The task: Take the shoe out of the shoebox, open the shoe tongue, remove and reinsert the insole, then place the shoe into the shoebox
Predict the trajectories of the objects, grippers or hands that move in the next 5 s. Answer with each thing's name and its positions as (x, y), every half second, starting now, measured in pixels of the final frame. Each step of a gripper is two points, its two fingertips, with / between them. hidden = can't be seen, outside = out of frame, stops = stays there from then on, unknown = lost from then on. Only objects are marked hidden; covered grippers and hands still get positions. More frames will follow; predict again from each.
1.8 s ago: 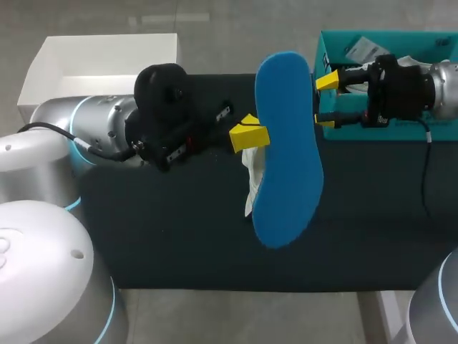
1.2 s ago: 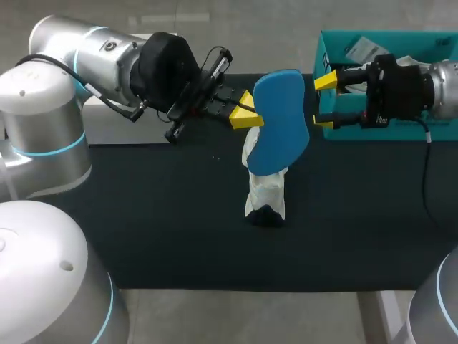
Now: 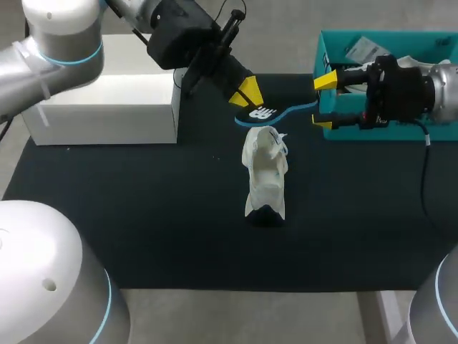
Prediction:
black and blue insole: (279, 106) (281, 112) (289, 115) (291, 119) (291, 124) (291, 133) (290, 140) (290, 138) (292, 139) (296, 137) (296, 135)
robot's left gripper: (257, 106)/(257, 106) (264, 110)/(264, 110) (278, 115)/(278, 115) (276, 130)/(276, 130) (284, 138)/(283, 138) (271, 114)/(245, 123) (290, 87)/(247, 92) (299, 82)/(252, 81) (325, 62)/(274, 67) (314, 80)/(264, 81) (315, 78)/(265, 80)
robot's right gripper: (314, 88)/(312, 119) (309, 86)/(305, 117) (304, 81)/(302, 109) (303, 97)/(302, 104) (296, 102)/(296, 104) (300, 115)/(300, 116) (296, 116)/(296, 118) (295, 115)/(296, 117) (299, 115)/(299, 117) (304, 114)/(304, 116) (304, 113)/(304, 115)

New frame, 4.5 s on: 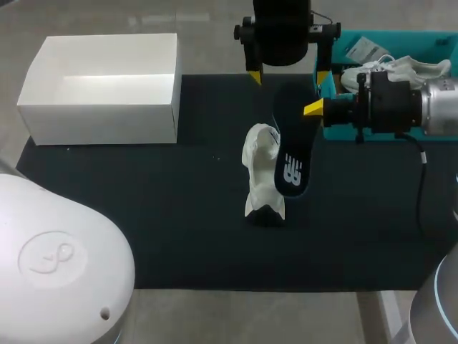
black and blue insole: (296, 137) (296, 135) (296, 134) (297, 133) (303, 132) (303, 124) (301, 110) (297, 107) (296, 108) (294, 109) (291, 110)
robot's left gripper: (314, 80)/(264, 81) (315, 78)/(265, 80) (315, 77)/(265, 80) (305, 66)/(258, 80) (278, 51)/(241, 81) (277, 47)/(249, 78) (283, 60)/(265, 93) (290, 66)/(280, 96) (285, 91)/(284, 95) (287, 97)/(287, 98) (293, 88)/(287, 103)
robot's right gripper: (304, 114)/(304, 116) (304, 113)/(304, 115) (303, 113)/(303, 115) (306, 108)/(306, 110) (312, 110)/(313, 112) (313, 98)/(313, 99) (311, 84)/(311, 86) (303, 83)/(303, 84) (301, 84)/(301, 86) (302, 85)/(302, 87) (298, 85)/(298, 87)

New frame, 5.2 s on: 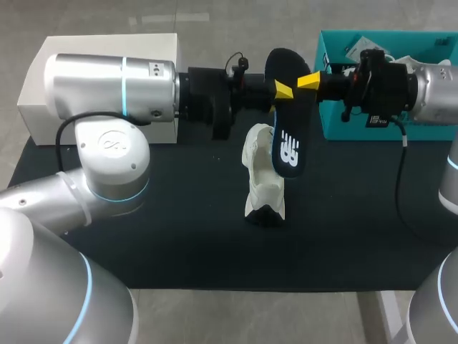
black and blue insole: (289, 111) (287, 115) (284, 119) (285, 119) (287, 118) (289, 116) (286, 117) (282, 118) (281, 120) (281, 120) (281, 126)
robot's left gripper: (291, 95)/(289, 101) (286, 101)/(286, 102) (281, 104)/(281, 106) (284, 101)/(283, 103) (287, 107)/(287, 108) (290, 103)/(289, 104) (287, 101)/(287, 103) (282, 103)/(282, 104) stops
robot's right gripper: (297, 85)/(297, 87) (305, 81)/(303, 100) (335, 76)/(336, 112) (365, 106)/(376, 143) (400, 110)/(422, 144) (424, 106)/(445, 135) (420, 98)/(440, 129) (410, 87)/(428, 118) (403, 77)/(422, 109) stops

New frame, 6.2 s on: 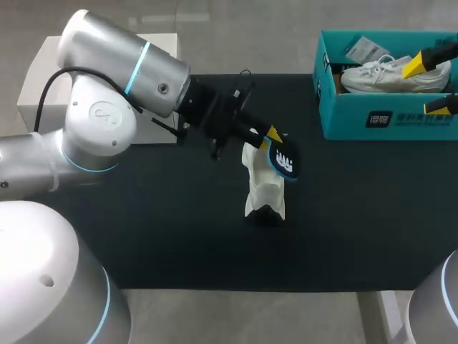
black and blue insole: (280, 147) (281, 171) (286, 178) (283, 177) (277, 179) (270, 181) (270, 178) (270, 177) (271, 176) (272, 173) (274, 173)
robot's left gripper: (280, 143)/(279, 144) (277, 170)/(276, 172) (283, 174)/(282, 175) (282, 178)/(282, 179) (275, 181)/(274, 182) (270, 180)/(270, 181) (270, 175)/(269, 176) (272, 173)/(271, 177) (275, 170)/(271, 178) (268, 173)/(268, 174) (266, 174)/(265, 175)

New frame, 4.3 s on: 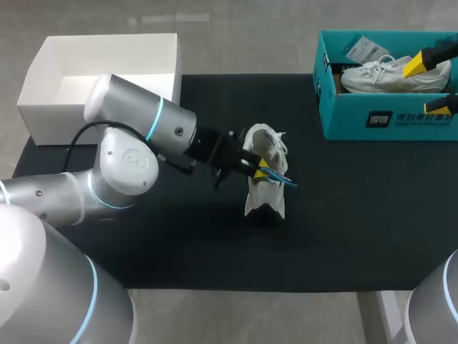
black and blue insole: (271, 173) (273, 173) (275, 172) (276, 172) (277, 171) (274, 171) (270, 172) (268, 173) (273, 167) (273, 164) (270, 165)
robot's left gripper: (268, 173)/(268, 174) (267, 174)/(267, 175) (267, 173)/(267, 174) (270, 168)/(266, 180) (270, 168)/(270, 168) (268, 166)/(268, 166) (269, 152)/(262, 176) (264, 164)/(261, 170) (263, 158)/(263, 158) (259, 169)/(259, 169) (258, 165)/(258, 165)

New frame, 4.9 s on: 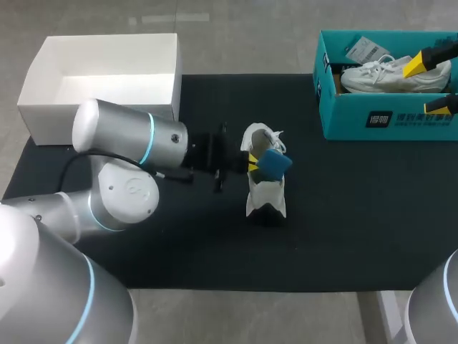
robot's left gripper: (257, 167)/(257, 167) (259, 167)/(259, 167) (266, 160)/(264, 175) (262, 168)/(260, 177) (260, 170)/(260, 170) (269, 163)/(266, 175) (265, 173)/(265, 176) (265, 171)/(265, 171) (264, 168)/(264, 170) (266, 169)/(263, 178) (265, 177)/(265, 178)

